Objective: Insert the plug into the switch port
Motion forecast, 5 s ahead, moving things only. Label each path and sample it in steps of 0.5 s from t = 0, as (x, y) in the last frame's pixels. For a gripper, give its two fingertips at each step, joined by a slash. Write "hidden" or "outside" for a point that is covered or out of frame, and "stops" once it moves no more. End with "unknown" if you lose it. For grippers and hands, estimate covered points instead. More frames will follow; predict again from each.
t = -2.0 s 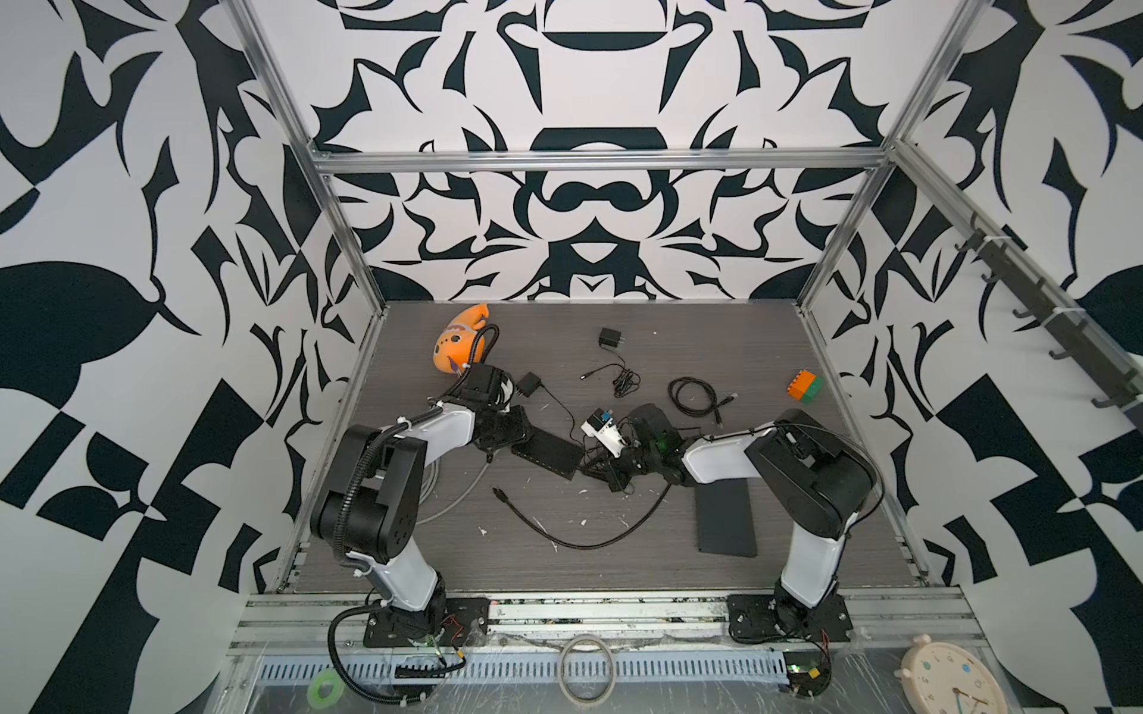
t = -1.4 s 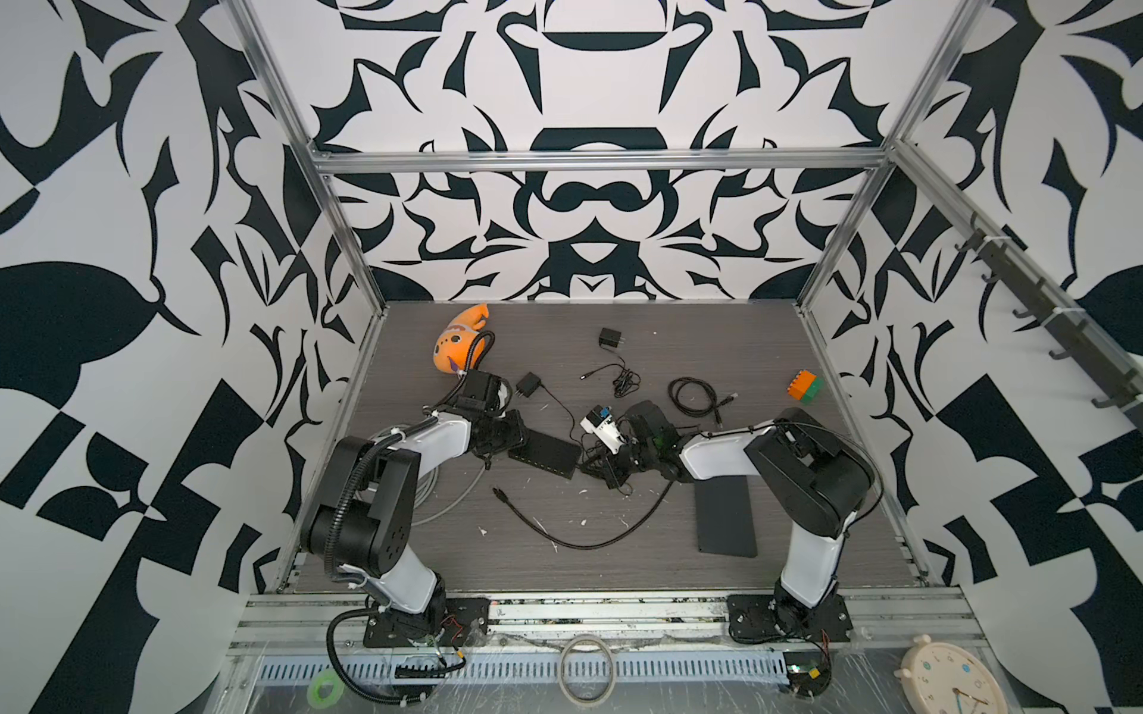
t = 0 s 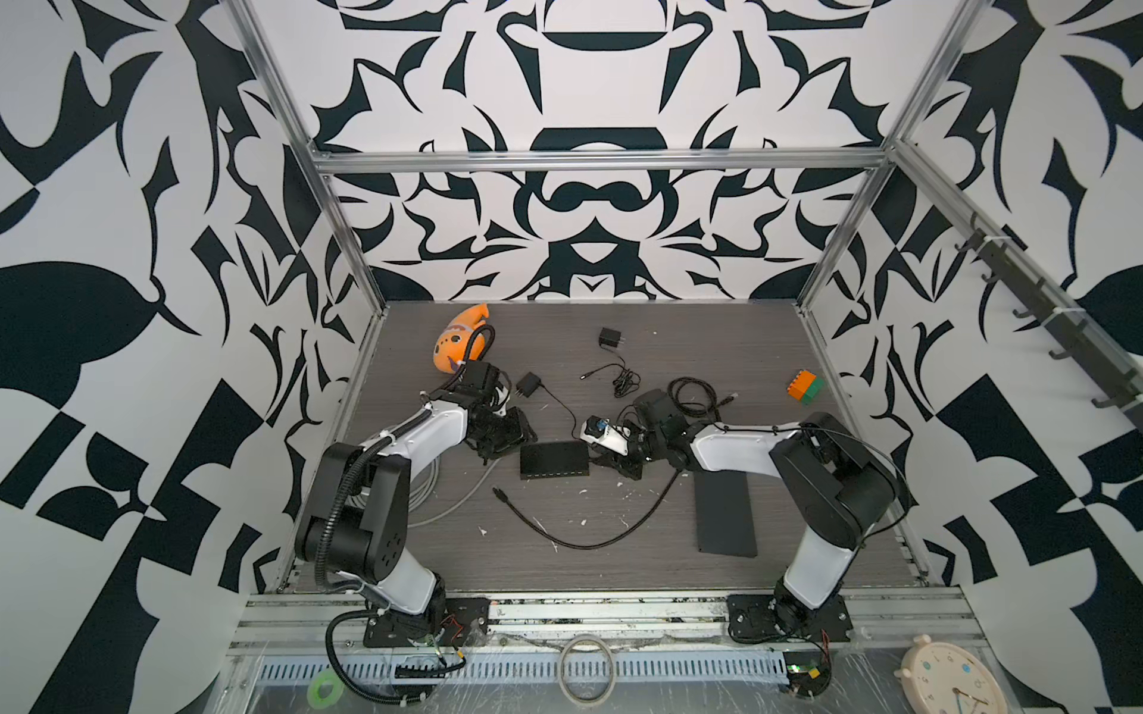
robot's left gripper: (518, 448)/(535, 440) (521, 455)/(538, 448) (523, 459)/(538, 451) (524, 458)/(539, 451) (521, 423)/(538, 416) (497, 428)/(515, 430) (498, 453)/(515, 457) (510, 442)/(513, 443) (528, 421)/(531, 423) (535, 429)/(537, 431) (536, 430)/(538, 433)
robot's right gripper: (594, 463)/(596, 452) (594, 464)/(594, 460) (593, 463)/(593, 462) (592, 462)/(592, 462) (597, 456)/(599, 443) (601, 425)/(611, 415) (597, 428)/(610, 419) (591, 427)/(604, 419) (567, 414)/(578, 410) (550, 413)/(559, 409) (542, 417)/(548, 412)

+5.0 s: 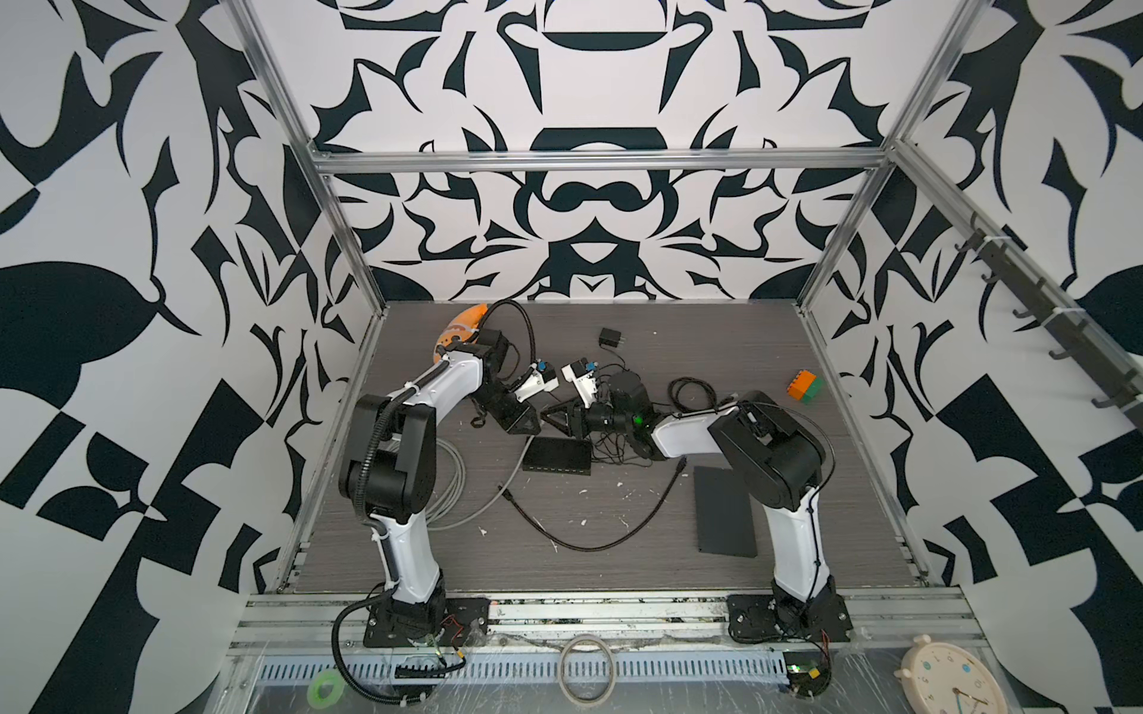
robot's right gripper: (542, 417)/(548, 412) (542, 417)/(543, 416) (546, 415)/(547, 415) (553, 409)/(554, 410) (556, 417)/(557, 418) (556, 417)/(557, 417) (553, 412)/(555, 413) (590, 403)/(597, 398) (550, 421)/(552, 410) (551, 425)/(552, 416) (560, 409)/(562, 400)

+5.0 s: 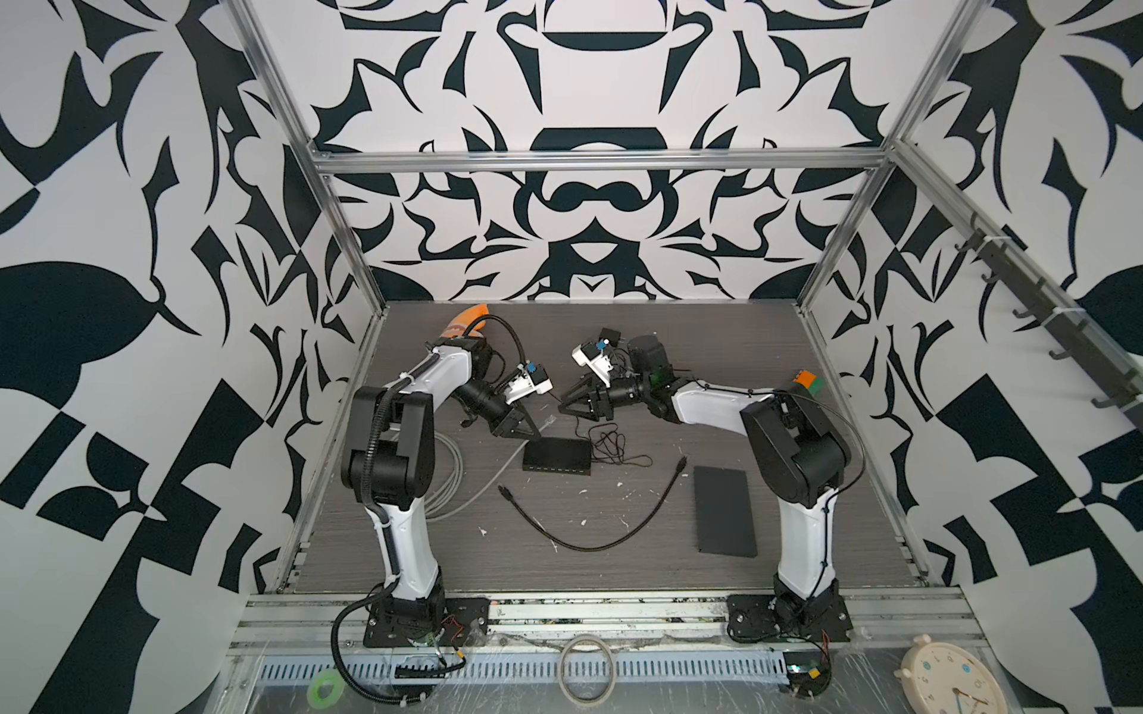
gray ethernet cable: (448, 473) (448, 473) (448, 473) (451, 472) (448, 465) (442, 455) stops
robot's left gripper: (537, 438)/(538, 439) (538, 437)/(538, 438) (538, 437)/(539, 438) (537, 431)/(540, 437) (531, 397)/(539, 410) (535, 412)/(545, 427) (545, 413)/(553, 424) (553, 412)/(555, 415) (542, 424)/(543, 426) (545, 438)/(546, 439) (543, 439)/(543, 441)
robot's right gripper: (560, 409)/(562, 400) (551, 421)/(552, 414) (549, 417)/(550, 410) (551, 418)/(551, 417) (560, 408)/(561, 408) (563, 403)/(564, 403) (561, 408)/(562, 408) (561, 405)/(561, 406) (567, 405)/(572, 409) (562, 416)/(569, 419) (557, 423)/(563, 426)

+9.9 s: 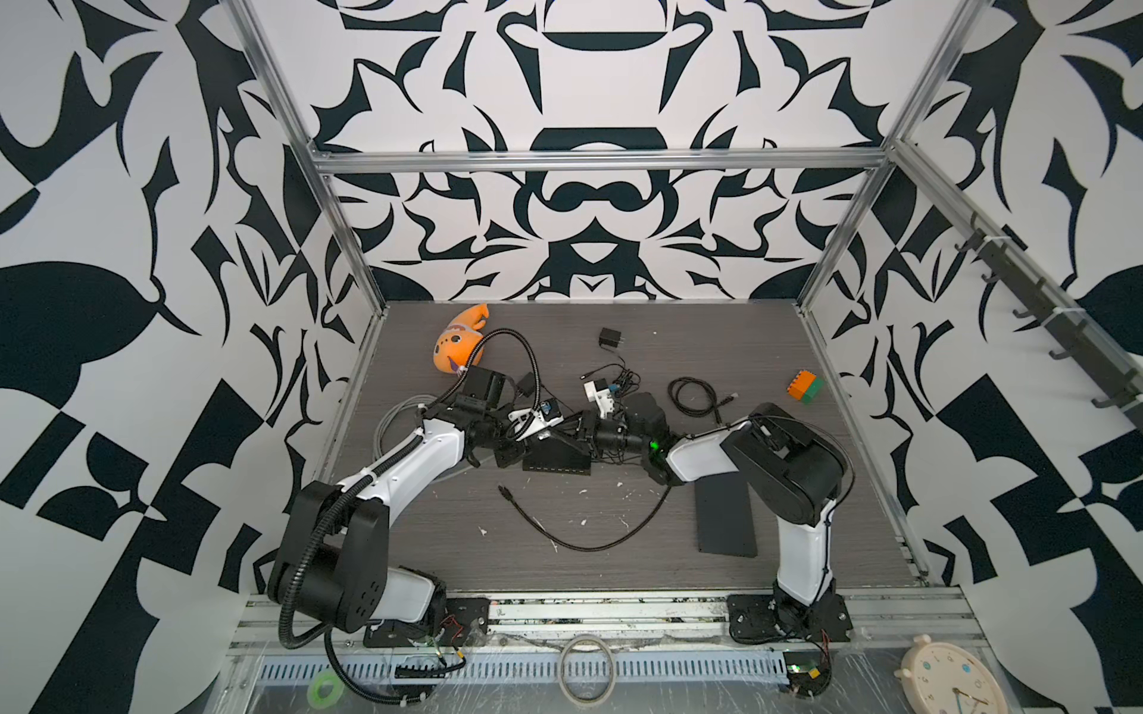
gray ethernet cable: (429, 439) (427, 443) (438, 457) (439, 461) (434, 453) (430, 448) stops
robot's left gripper: (536, 440)/(537, 442) (527, 452)/(528, 453) (537, 475)/(537, 476) (534, 486)/(534, 488) (527, 461)/(528, 463) (518, 451)/(519, 453) (519, 445)/(520, 446) stops
robot's right gripper: (551, 426)/(553, 431) (580, 415)/(590, 417) (560, 423)/(571, 419) (558, 436)/(570, 433) (565, 447)/(576, 444) (568, 446)/(578, 444) (556, 432)/(567, 429) (552, 430)/(563, 428) stops

